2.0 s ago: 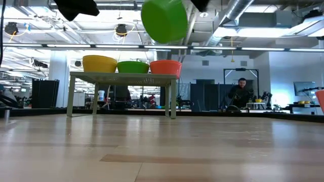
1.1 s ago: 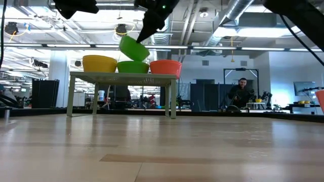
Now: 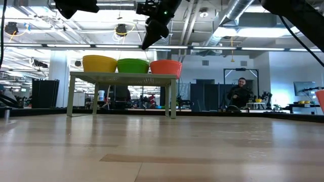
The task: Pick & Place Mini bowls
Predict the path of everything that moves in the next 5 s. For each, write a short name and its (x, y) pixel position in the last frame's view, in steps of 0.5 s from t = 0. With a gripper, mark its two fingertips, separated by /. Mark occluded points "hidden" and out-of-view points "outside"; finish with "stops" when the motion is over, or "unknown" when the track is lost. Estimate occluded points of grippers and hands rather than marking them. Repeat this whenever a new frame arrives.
robot's left gripper: (98, 9)/(95, 3) (98, 9)/(95, 3) (97, 10)/(95, 5) (95, 14)/(92, 10) (98, 15)/(96, 11) (105, 22)/(104, 19) stops
robot's right gripper: (144, 49)/(144, 48) (156, 50)/(155, 50) (174, 34)/(173, 37) (205, 25)/(205, 28) (296, 42)/(298, 48) outside outside outside outside outside outside

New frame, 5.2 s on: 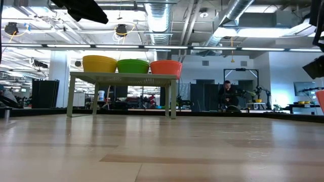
coral mini bowl: hidden (319, 96) (209, 19) (189, 31) (170, 43) (167, 51) (167, 56) (166, 58) (166, 61) (166, 64) (165, 64)
robot's right gripper: outside outside (213, 36)/(213, 36) (190, 21)/(190, 21) (177, 47)/(177, 47) (180, 57)/(180, 57) (179, 57)/(180, 58) (177, 57)/(180, 59) (176, 62)/(176, 63) (177, 62)/(178, 63) (172, 55)/(174, 57)

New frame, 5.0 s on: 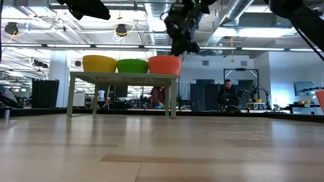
coral mini bowl: (321, 101) (321, 101) (321, 101) (321, 101) (321, 101) (321, 101) (320, 102) (315, 78) (195, 24) (185, 32) (175, 43)
robot's left gripper: (109, 16)/(108, 13) (109, 17)/(107, 13) (107, 20)/(105, 17) (107, 20)/(106, 17) (109, 22)/(108, 19) (116, 31)/(117, 29) (118, 33)/(119, 31) (119, 32)/(119, 31) (114, 21)/(115, 19) (109, 16)/(109, 14) (109, 17)/(110, 15)
robot's right gripper: (172, 55)/(174, 57) (185, 27)/(185, 31) (237, 11)/(232, 20) (278, 54)/(276, 61) (321, 66)/(314, 75) outside outside outside (197, 50)/(197, 50) (189, 39)/(189, 39) (182, 52)/(182, 53)

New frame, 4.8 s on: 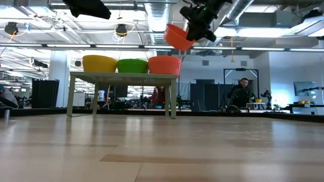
coral mini bowl: (179, 37) (169, 52) (171, 51) (168, 63) stops
robot's left gripper: (109, 17)/(109, 14) (109, 18)/(110, 16) (109, 18)/(110, 16) (109, 18)/(110, 16) (109, 18)/(110, 16) (95, 19)/(96, 17) (81, 18)/(80, 14) (77, 9)/(74, 5) (78, 13)/(75, 9) (82, 21)/(80, 17) (81, 16)/(79, 13)
robot's right gripper: (185, 44)/(186, 45) (177, 60)/(177, 60) (178, 59)/(178, 60) (177, 59)/(179, 60) (180, 49)/(182, 51) (187, 17)/(188, 20) (215, 28)/(215, 31) (245, 29)/(243, 32) (251, 50)/(249, 53) (248, 52)/(247, 55) (248, 52)/(247, 55)

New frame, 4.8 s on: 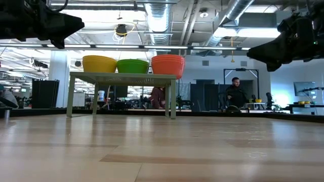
robot's left gripper: (83, 24)/(81, 21) (75, 8)/(71, 3) (73, 13)/(69, 8) (77, 29)/(74, 25) (77, 34)/(74, 31) stops

